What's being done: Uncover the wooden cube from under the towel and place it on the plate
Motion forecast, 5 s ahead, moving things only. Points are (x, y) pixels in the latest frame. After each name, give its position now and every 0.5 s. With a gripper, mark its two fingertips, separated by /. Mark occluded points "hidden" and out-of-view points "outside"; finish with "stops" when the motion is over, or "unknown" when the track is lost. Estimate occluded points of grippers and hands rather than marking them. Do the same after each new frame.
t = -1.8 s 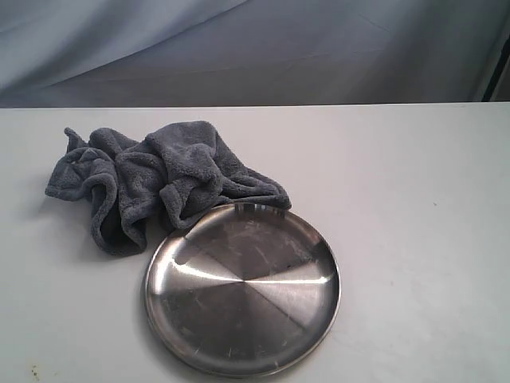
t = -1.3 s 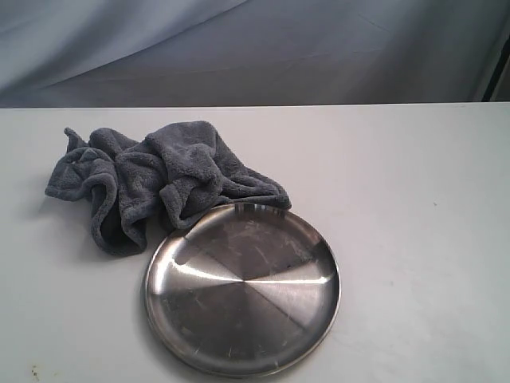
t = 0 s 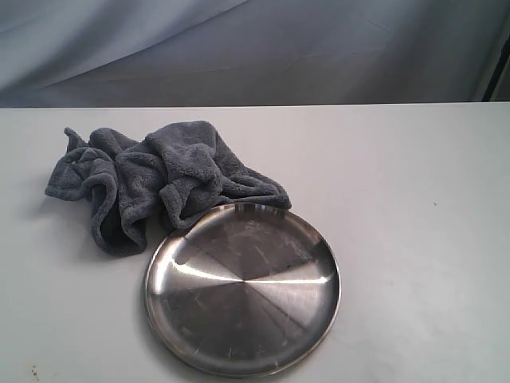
robot's right gripper: outside outside (265, 122)/(265, 122) (129, 236)/(129, 236) (69, 123)/(69, 123) (232, 154)/(232, 154) (149, 233)/(149, 233) (202, 178)/(202, 178) (256, 122)/(256, 122) (215, 148)/(254, 148) (169, 158)/(209, 136)

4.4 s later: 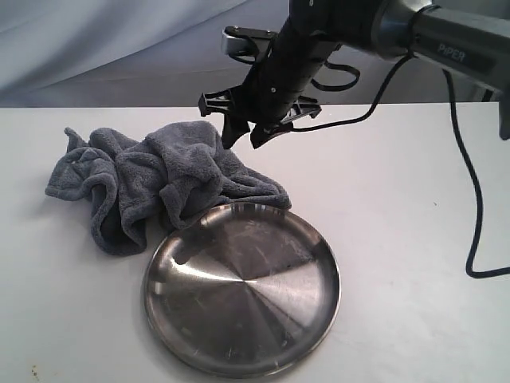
grey towel: (162, 180) (162, 180) (162, 180) (162, 180) (162, 180) (162, 180) (160, 181) (154, 181) (153, 178) (155, 169) (161, 161)
robot's right gripper: (224, 144)/(253, 143) (186, 162)/(226, 146) (78, 185)/(123, 144) (122, 238)/(175, 213) (97, 251)/(154, 233) (100, 255)/(151, 237) (113, 234)/(114, 233) (81, 184)/(83, 184) (106, 135)/(108, 136) (107, 111)/(109, 112) (173, 70)/(174, 71)

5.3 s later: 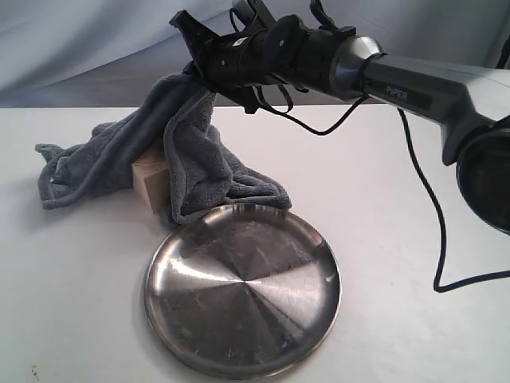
robot's right gripper: (189, 69)/(190, 70) (208, 80)/(228, 97) (189, 68)/(242, 99) (136, 47)/(199, 46) (107, 130)/(145, 69) (129, 128)/(178, 89) (141, 146)/(183, 105) (141, 141)/(181, 103) (147, 133)/(175, 111) (158, 129)/(167, 122) (154, 107)/(157, 105)

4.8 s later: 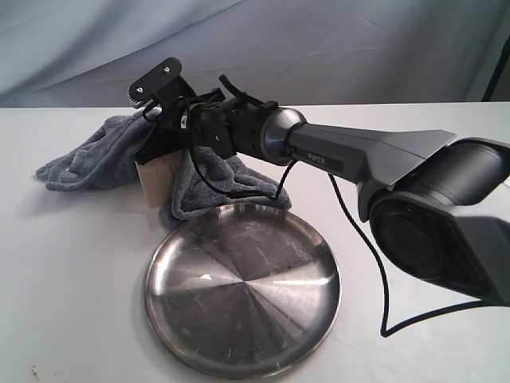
grey towel: (168, 162) (168, 154) (173, 144) (181, 141) (189, 140) (198, 139) (219, 139) (242, 143) (299, 155) (379, 184) (427, 212)
robot's right gripper: (160, 124)/(162, 122) (148, 91)/(151, 89) (153, 79)/(157, 78) (179, 67)/(182, 67) (176, 79)/(179, 79) (187, 71)/(191, 71) (230, 73)/(233, 74) (280, 92)/(283, 93) (350, 108)/(352, 110) (467, 185)/(470, 189) outside

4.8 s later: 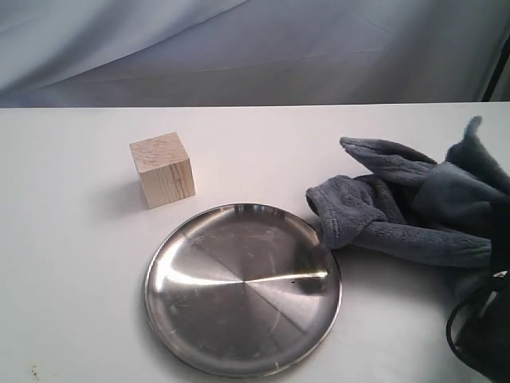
grey towel: (426, 209) (429, 217) (430, 222) (425, 220) (416, 221) (415, 231) (416, 234) (424, 240) (428, 245) stops
robot's right gripper: outside outside (498, 203)/outside (455, 187)/outside (402, 199)/(478, 202) (363, 304)/(434, 281) (358, 327)/(423, 287) (399, 255)/(478, 251) (415, 320)/(491, 313) (472, 321)/outside (446, 252)/outside

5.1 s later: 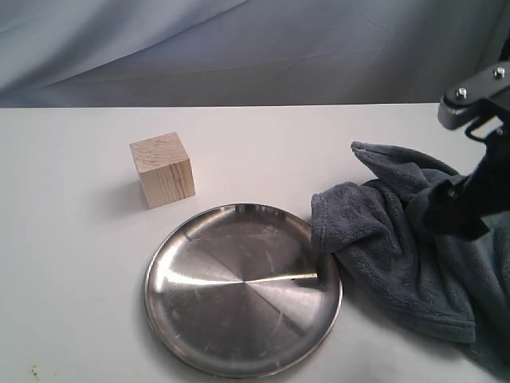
wooden cube: (163, 170) (163, 170) (163, 170) (163, 170) (163, 170) (163, 170) (163, 170) (161, 170) (158, 172) (151, 171) (143, 170)
robot's right gripper: (431, 221)/(499, 175) (339, 150)/(368, 124) (235, 157)/(262, 137) (128, 152)/(189, 120) (122, 140)/(183, 120) (129, 169)/(186, 153) (131, 186)/(187, 169) (129, 182)/(183, 171) (132, 185)/(183, 170) (146, 189)/(185, 163) (129, 184)/(168, 155)

